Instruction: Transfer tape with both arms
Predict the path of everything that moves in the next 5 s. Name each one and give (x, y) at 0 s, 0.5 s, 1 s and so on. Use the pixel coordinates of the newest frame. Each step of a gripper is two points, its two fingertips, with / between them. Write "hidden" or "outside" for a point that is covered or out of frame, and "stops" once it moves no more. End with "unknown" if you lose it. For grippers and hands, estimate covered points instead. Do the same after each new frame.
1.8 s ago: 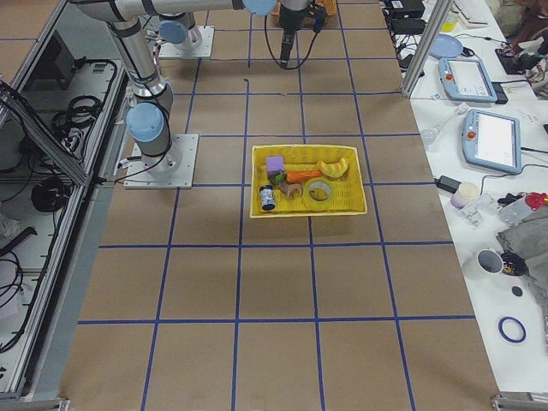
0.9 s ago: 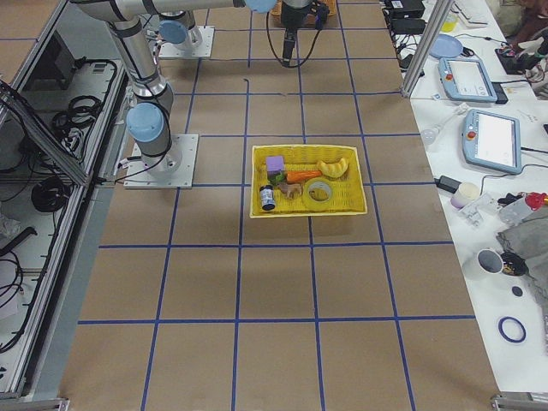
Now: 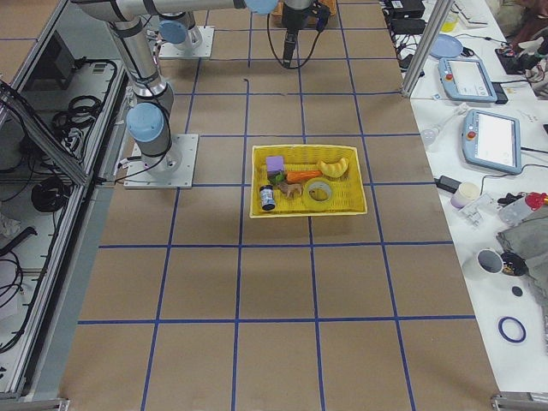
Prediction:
yellow tape roll: (319, 194) (319, 194) (319, 194) (319, 194) (319, 194) (320, 194) (324, 194) (324, 182) (317, 142) (310, 102) (301, 86)
black robot gripper: (287, 68)/(287, 65) (292, 82)/(292, 79) (296, 96)/(296, 92) (316, 142)/(316, 139) (323, 174)/(324, 170) (325, 189)/(327, 185) (327, 186)/(328, 183) (327, 173)/(328, 170) (320, 134)/(321, 131) (314, 95)/(315, 93) (305, 78)/(305, 76)

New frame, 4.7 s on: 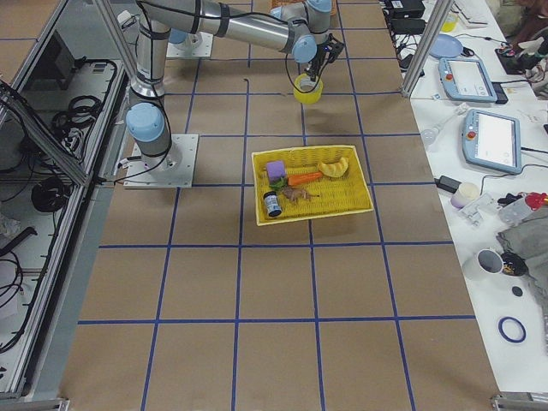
yellow tape roll: (307, 89) (298, 84) (288, 79) (285, 77) (285, 77) (285, 77) (285, 77) (285, 77) (286, 76) (293, 69) hidden
black robot gripper: (312, 82)/(313, 80) (301, 76)/(302, 74) (291, 70)/(291, 68) (291, 76)/(291, 73) (296, 87)/(296, 84) (301, 97)/(301, 94) (299, 94)/(299, 91) (297, 91)/(297, 88) (294, 88)/(294, 85) stops

